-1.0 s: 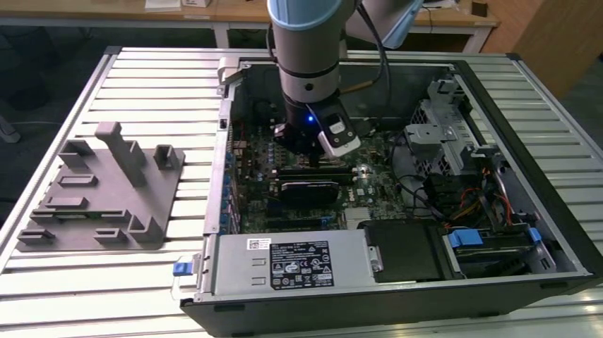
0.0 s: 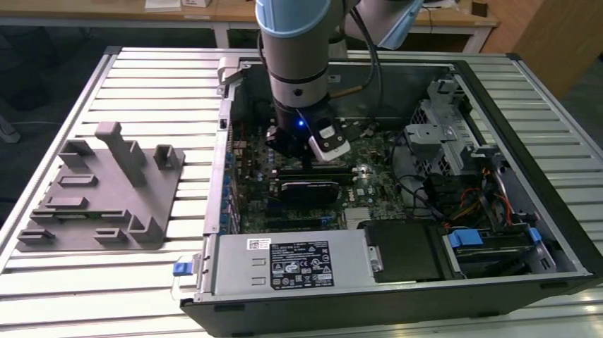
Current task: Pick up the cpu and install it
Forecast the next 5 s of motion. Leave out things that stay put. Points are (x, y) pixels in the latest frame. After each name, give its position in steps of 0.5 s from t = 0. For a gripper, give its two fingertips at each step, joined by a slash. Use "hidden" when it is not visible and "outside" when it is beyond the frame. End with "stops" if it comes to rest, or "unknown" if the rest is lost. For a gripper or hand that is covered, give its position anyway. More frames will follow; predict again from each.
gripper: (306, 167)/(306, 167) (305, 168)/(304, 168) (302, 168)/(301, 168) (300, 165)/(300, 165) (299, 166)/(299, 166) (298, 165)/(297, 165) (297, 164)/(296, 164) (297, 164)/(296, 164) (296, 165)/(296, 165) (297, 162)/(296, 162) (297, 156)/(297, 156)

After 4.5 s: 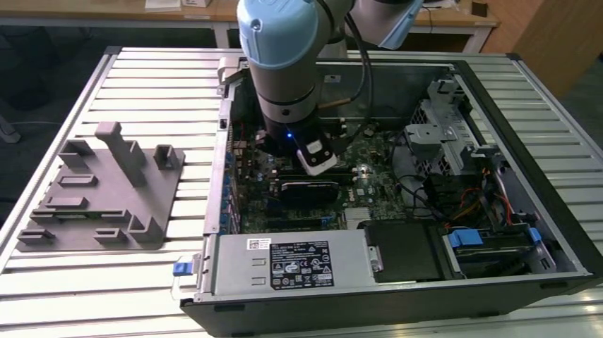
gripper: (297, 162)/(296, 162) (297, 156)/(297, 156) (297, 150)/(297, 150) (300, 152)/(299, 152) (303, 150)/(303, 150) (307, 147)/(307, 147) (311, 145)/(310, 145) (315, 146)/(314, 146) (319, 147)/(319, 147) stops

